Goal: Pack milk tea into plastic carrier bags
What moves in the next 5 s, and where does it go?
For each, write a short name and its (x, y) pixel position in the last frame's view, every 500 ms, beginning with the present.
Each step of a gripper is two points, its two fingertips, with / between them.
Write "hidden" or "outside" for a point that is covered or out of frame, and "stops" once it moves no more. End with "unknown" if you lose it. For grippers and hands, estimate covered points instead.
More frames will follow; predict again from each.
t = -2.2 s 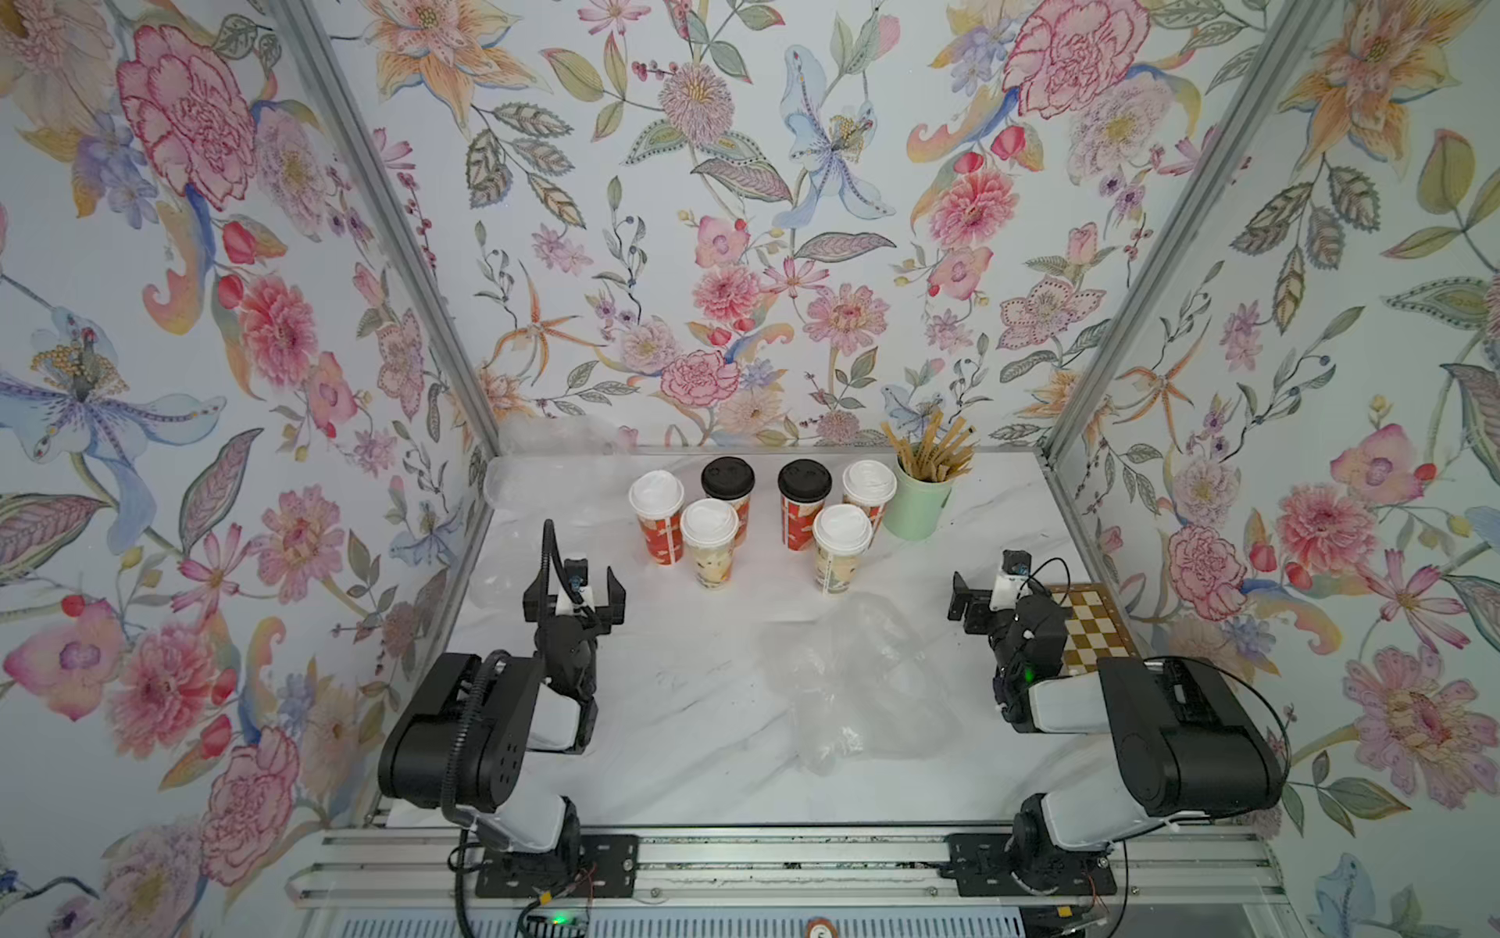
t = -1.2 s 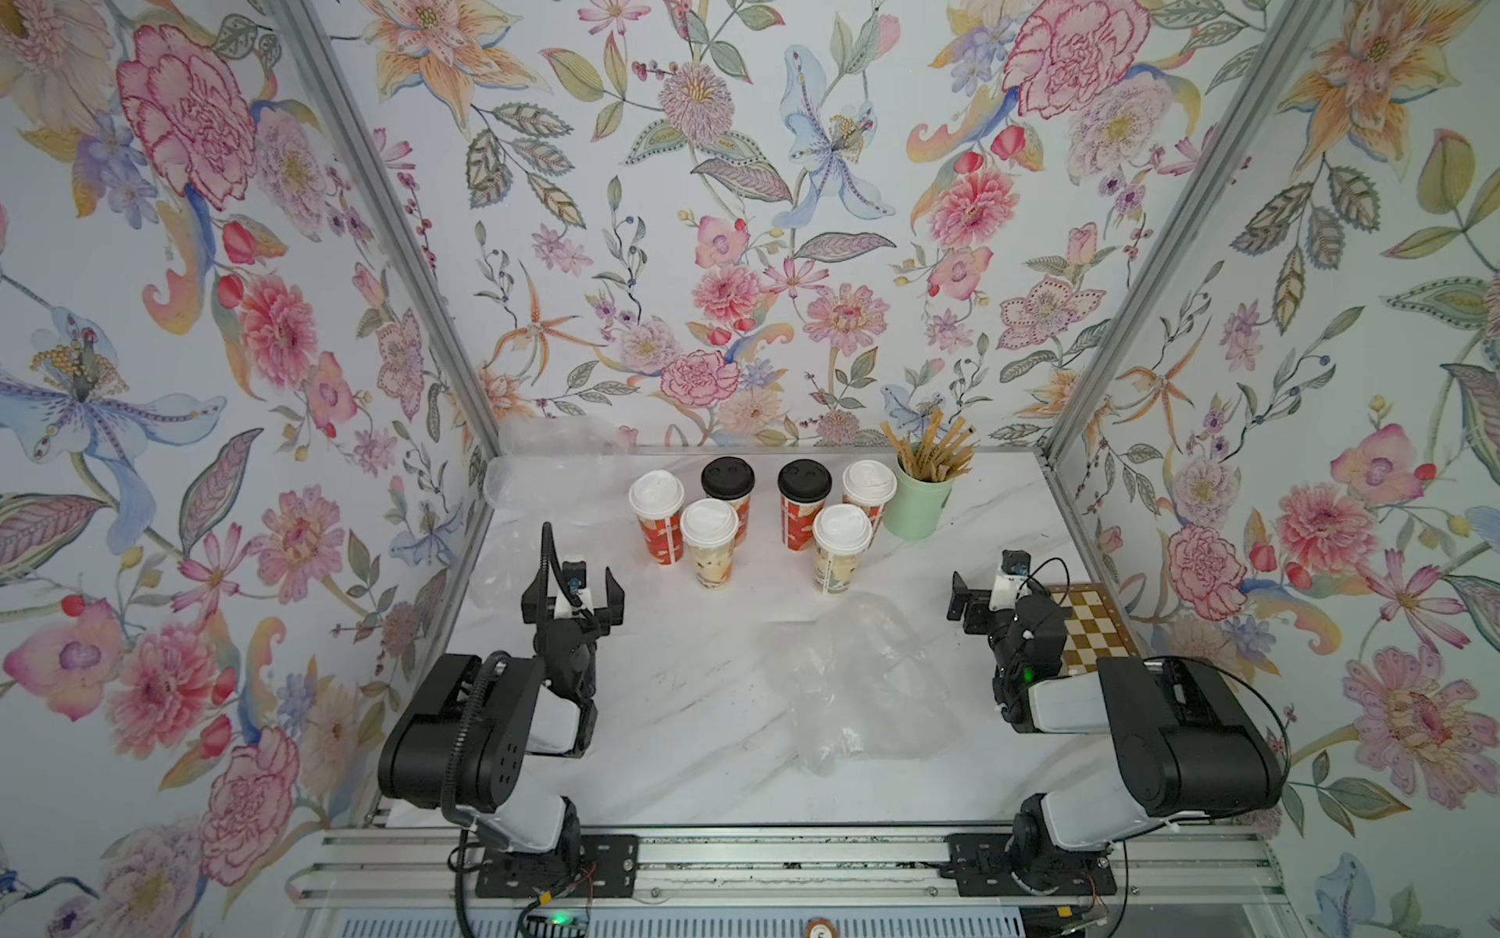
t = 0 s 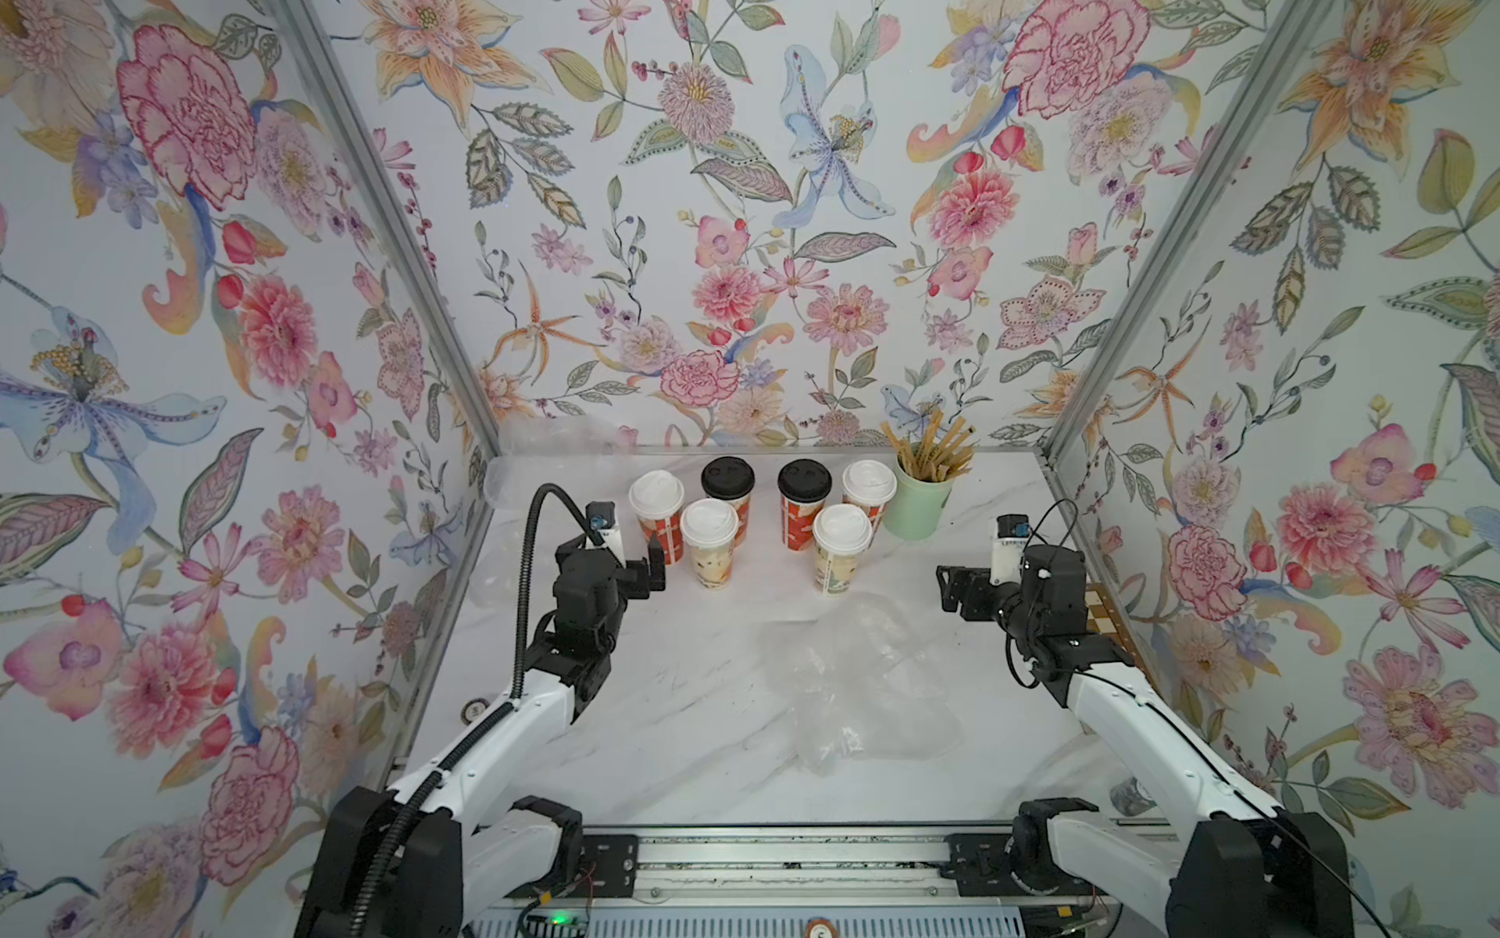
clear plastic carrier bag: (855, 682) (851, 685) (846, 688) (838, 696) (827, 706) (820, 664) (808, 664) stops
robot's left gripper: (592, 535)/(654, 536) (643, 555)/(700, 559) (644, 555)/(702, 556) (656, 545)/(712, 546) (678, 541)/(731, 544) (699, 523)/(753, 526) (725, 524)/(775, 528) (769, 537)/(809, 542) (797, 548)/(803, 549) stops
robot's right gripper: (940, 566)/(989, 566) (892, 624)/(925, 628) (884, 632)/(901, 635) (874, 625)/(874, 625) (847, 618)/(847, 618) (841, 599)/(841, 599) (802, 594)/(802, 594) (788, 596)/(788, 596) (786, 598)/(786, 598) (828, 573)/(859, 577) (843, 613)/(871, 617)

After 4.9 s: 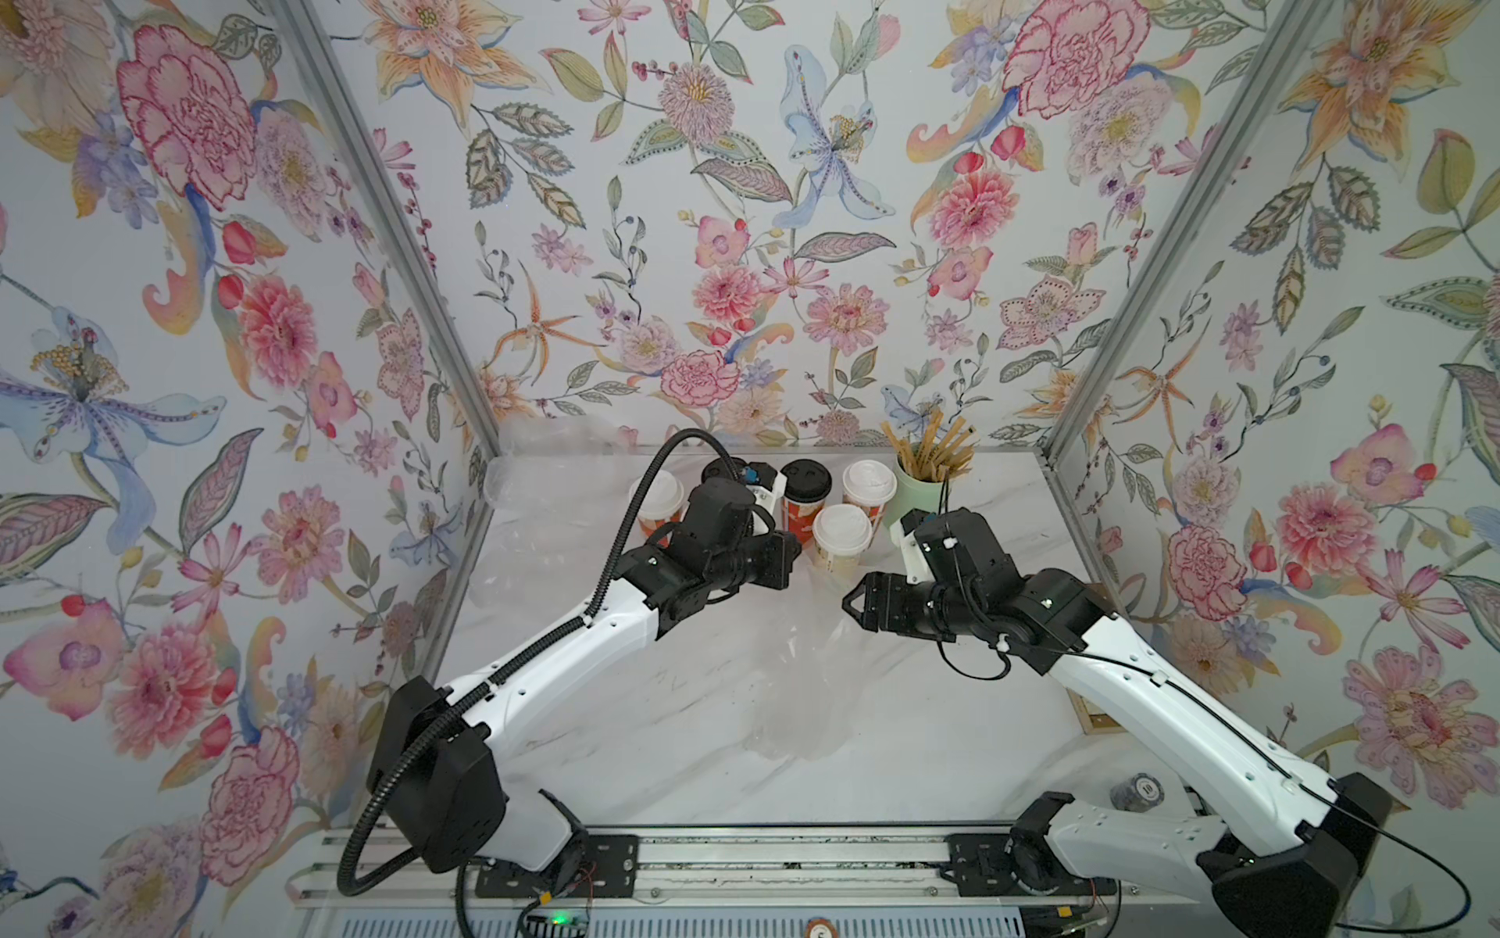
clear plastic carrier bag: (804, 657) (813, 657) (820, 657) (811, 631) (809, 621) (811, 627) (811, 643) (807, 655) stops
robot's left gripper: (801, 548)/(801, 548) (774, 556)/(807, 565) (771, 590)/(819, 608) (761, 601)/(812, 615) (780, 605)/(799, 609) (769, 614)/(780, 617) (729, 628)/(732, 629) (733, 619)/(768, 624) (762, 584)/(784, 587) (759, 588)/(763, 588) (764, 580)/(768, 581)
robot's right gripper: (844, 602)/(883, 608) (846, 613)/(846, 613) (834, 603)/(834, 603) (825, 598)/(825, 598) (842, 589)/(842, 589) (864, 603)/(864, 603) (889, 626)/(889, 626) (852, 626)/(852, 626) (839, 621)/(839, 621) (832, 613)/(847, 610) (835, 547)/(870, 545)

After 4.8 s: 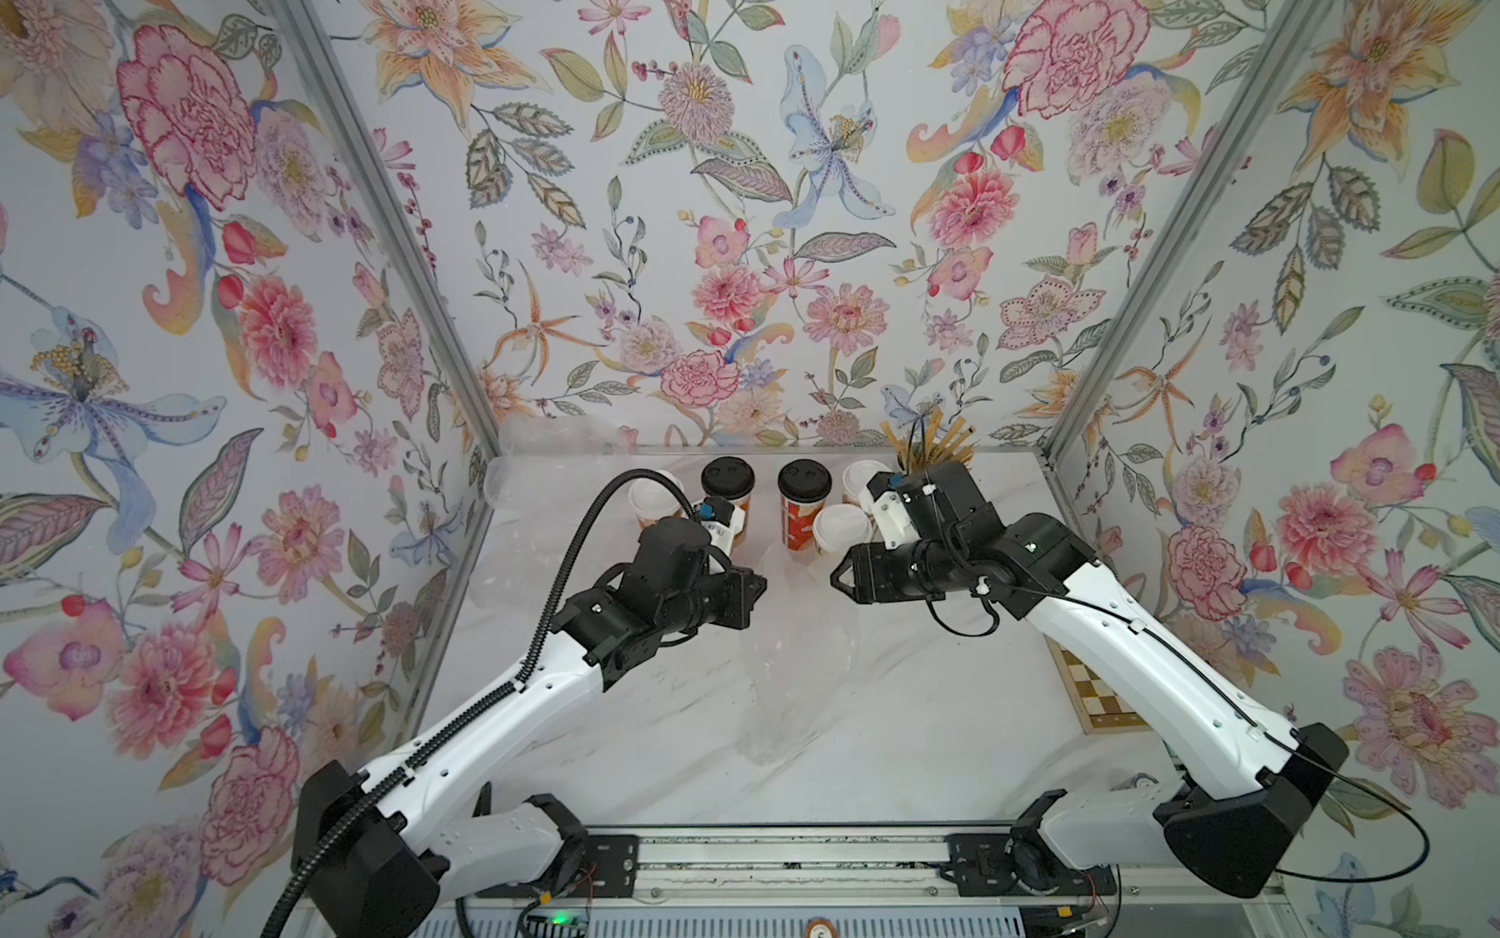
cream milk tea cup with white lid: (841, 546) (841, 546) (841, 546) (841, 546) (841, 546) (841, 546) (841, 546) (847, 539) (855, 527) (828, 511) (815, 532)
robot's right gripper: (832, 579)/(861, 577) (839, 514)/(885, 512) (825, 517)/(874, 512) (816, 516)/(864, 511) (816, 515)/(864, 509) (815, 520)/(860, 514) (816, 520)/(857, 516) (828, 516)/(869, 512) (853, 491)/(897, 488) (842, 464)/(888, 459) (814, 508)/(858, 499)

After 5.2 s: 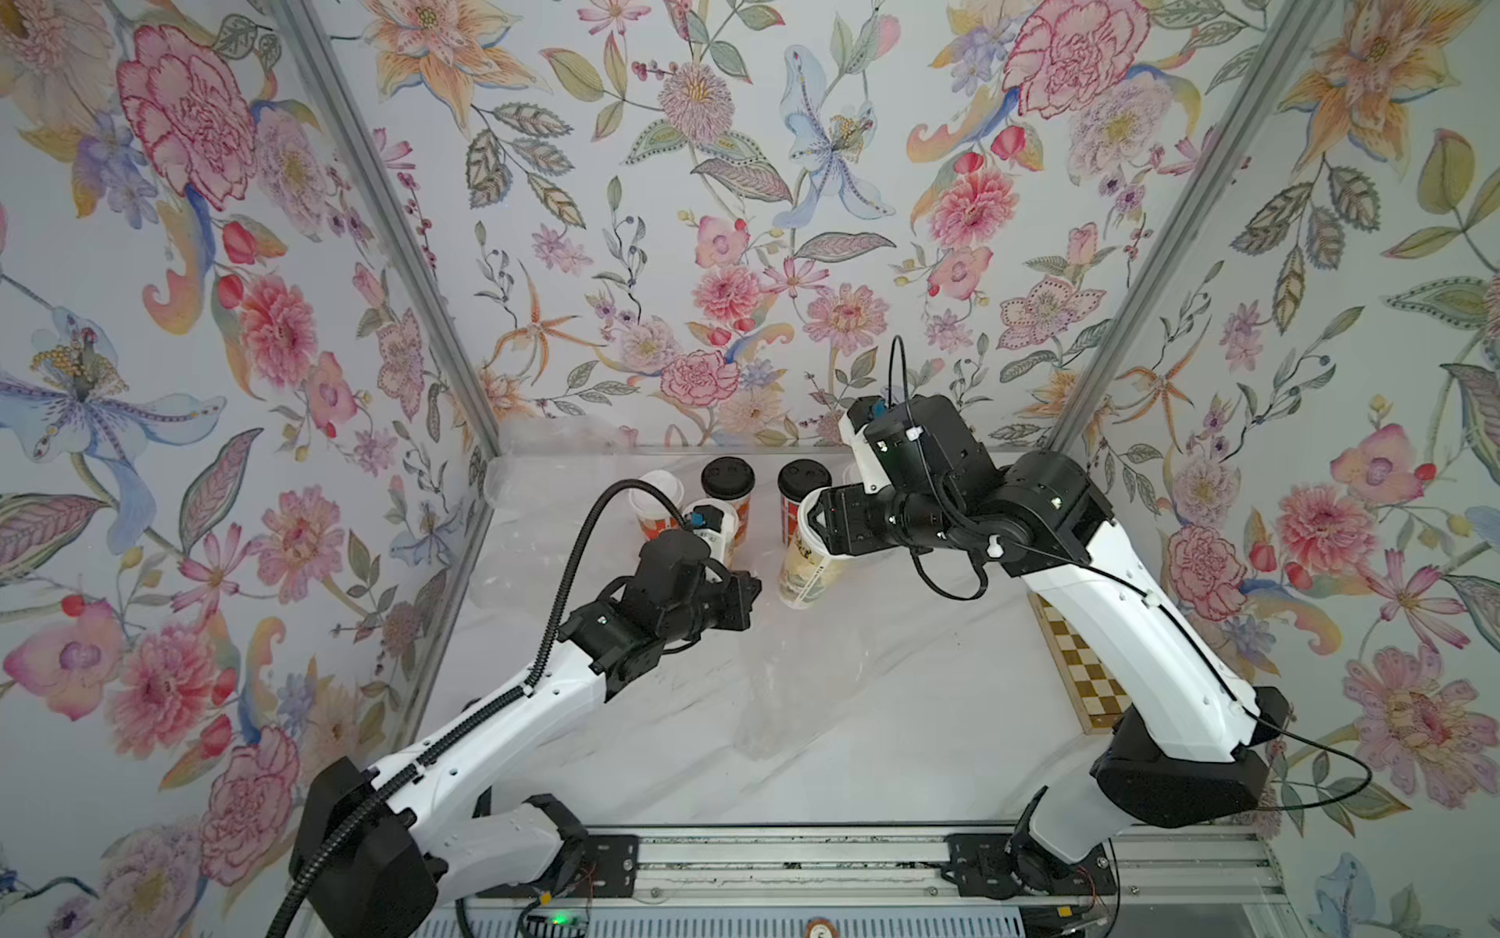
cream milk tea cup with white lid: (813, 551) (818, 565) (807, 579) (797, 591) (799, 599) (804, 605) stops
robot's left gripper: (759, 585)/(760, 585) (757, 587)/(758, 587) (753, 587)/(754, 587) (749, 585)/(749, 585) (750, 574)/(750, 574) (746, 562)/(747, 562) (736, 583)/(761, 583) (743, 600)/(766, 602) (729, 618)/(763, 618) (653, 599)/(698, 590) (612, 600)/(658, 585)
robot's right gripper: (814, 520)/(859, 511) (810, 536)/(855, 526) (793, 548)/(837, 537) (781, 560)/(824, 549) (774, 574)/(815, 564) (783, 581)/(824, 572) (780, 583)/(826, 575) (774, 572)/(827, 564) (758, 520)/(809, 510) (697, 520)/(742, 503) (684, 515)/(729, 498)

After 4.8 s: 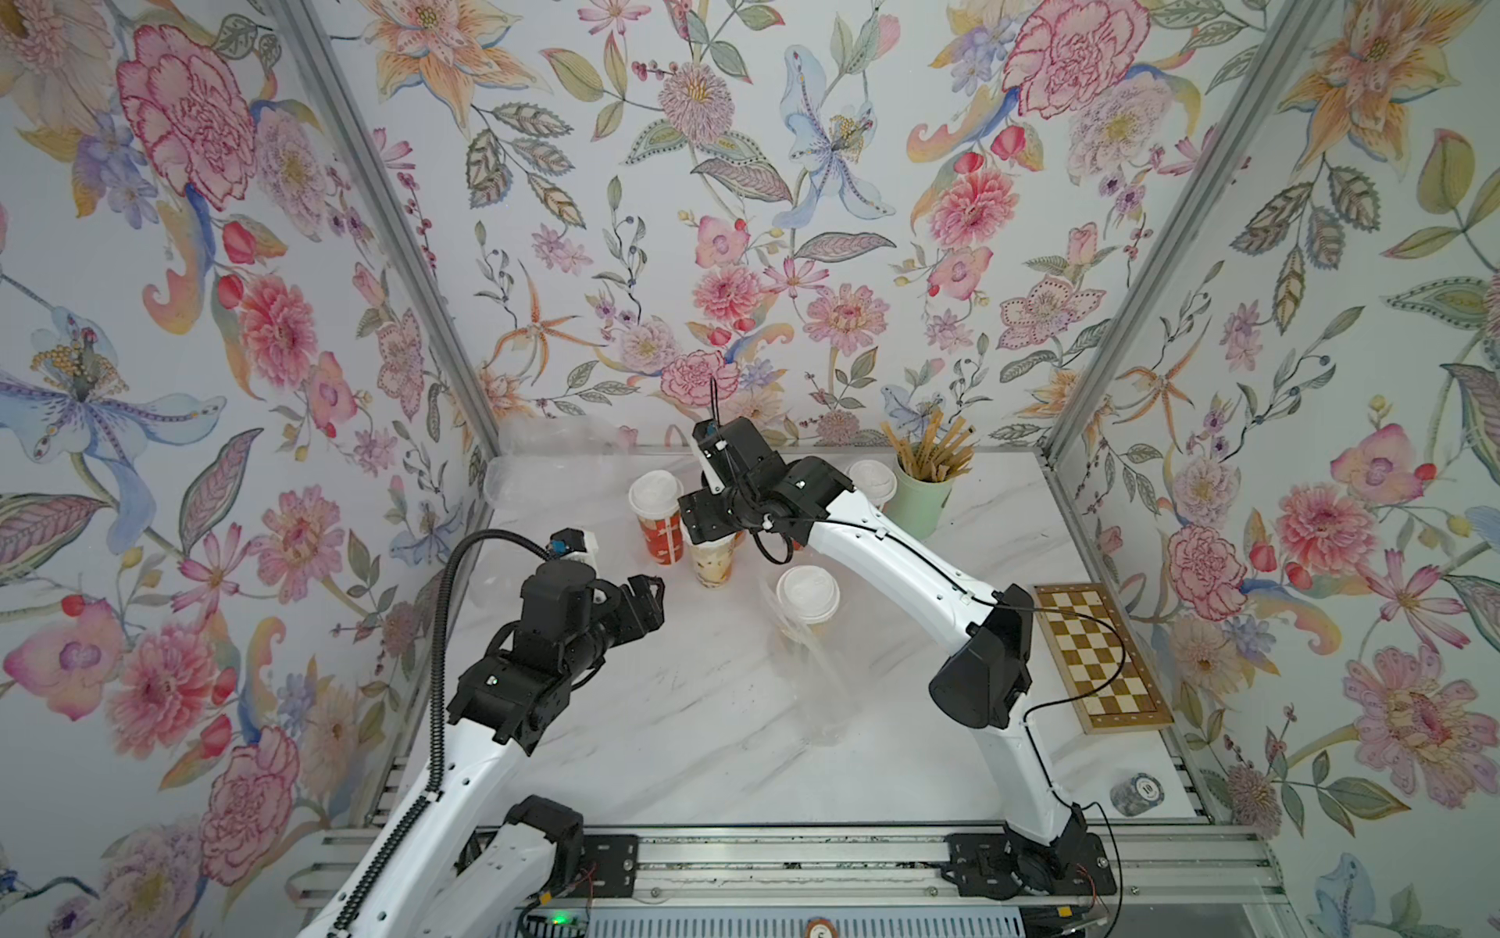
cream milk tea cup with white lid: (710, 542) (710, 542) (710, 542) (710, 542) (710, 542) (712, 542) (712, 497) (768, 459) (833, 477) (850, 545) (857, 604)
robot's left gripper: (616, 600)/(661, 584) (616, 602)/(661, 587) (619, 602)/(663, 587) (620, 603)/(664, 588) (620, 603)/(664, 588) (624, 603)/(667, 589) (643, 590)/(685, 579) (697, 555)/(742, 549) (745, 551)/(793, 550) (755, 573)/(803, 577) (796, 601)/(818, 606)
robot's right gripper: (685, 516)/(730, 498) (686, 514)/(730, 497) (684, 520)/(726, 503) (685, 521)/(725, 503) (683, 523)/(723, 505) (688, 521)/(724, 505) (702, 469)/(742, 455) (767, 429)/(813, 417) (841, 451)/(890, 442) (840, 521)/(886, 511) (845, 571)/(891, 560)

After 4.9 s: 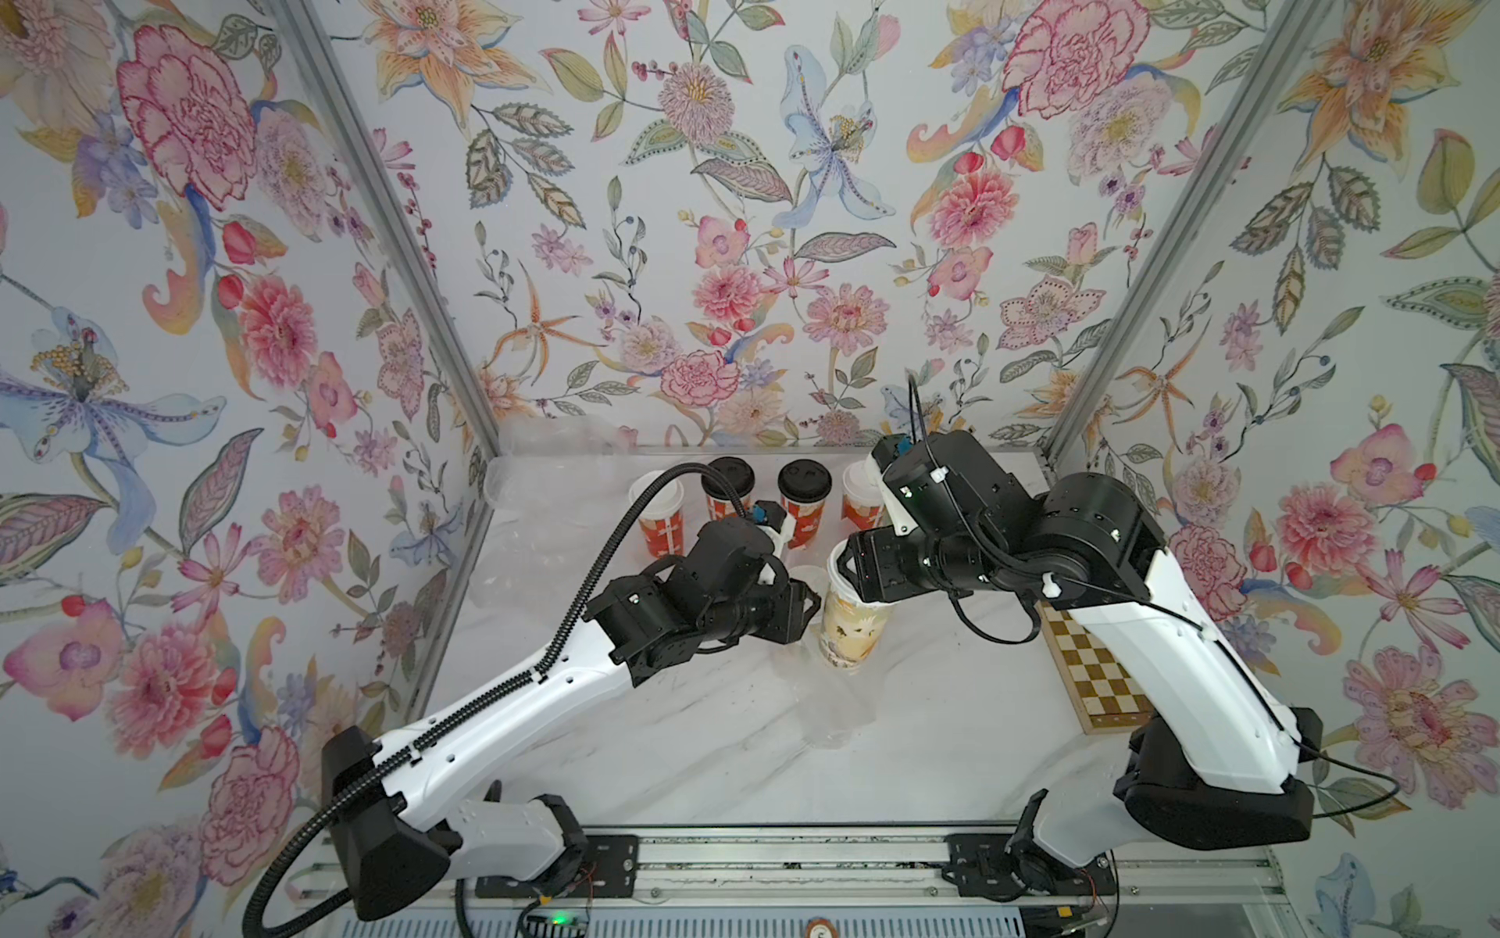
cream milk tea cup with white lid: (855, 603) (862, 607) (870, 612) (858, 638) (846, 665) (833, 682) (819, 692) stops
robot's left gripper: (790, 597)/(819, 604) (792, 612)/(825, 620) (810, 628)/(818, 630) (819, 623)/(819, 623) (812, 616)/(812, 616) (792, 607)/(792, 607) (766, 612)/(775, 613) (739, 600)/(778, 607) (745, 563)/(760, 565) (752, 531)/(760, 532) (737, 531)/(772, 536)
robot's right gripper: (842, 568)/(888, 557) (846, 575)/(893, 563) (857, 576)/(905, 565) (838, 605)/(883, 594) (829, 628)/(871, 619) (812, 660)/(853, 650) (785, 658)/(845, 644) (843, 555)/(894, 555) (879, 509)/(917, 511) (880, 503)/(916, 504) (897, 454)/(928, 452)

